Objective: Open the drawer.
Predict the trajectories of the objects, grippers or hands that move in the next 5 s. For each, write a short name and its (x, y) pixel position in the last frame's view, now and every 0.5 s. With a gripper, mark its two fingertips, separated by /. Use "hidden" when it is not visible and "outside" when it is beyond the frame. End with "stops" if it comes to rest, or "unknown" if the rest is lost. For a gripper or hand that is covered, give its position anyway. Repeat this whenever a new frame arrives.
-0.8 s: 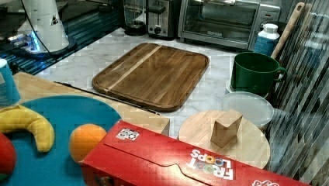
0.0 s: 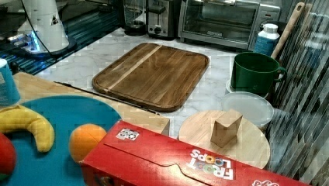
black robot gripper: outside outside (125, 35)/(151, 32) (121, 43)/(146, 39) (113, 56)/(139, 50) (108, 75)/(134, 66) (106, 98)/(130, 86) (106, 100)/(130, 93) (105, 103)/(130, 99) stops

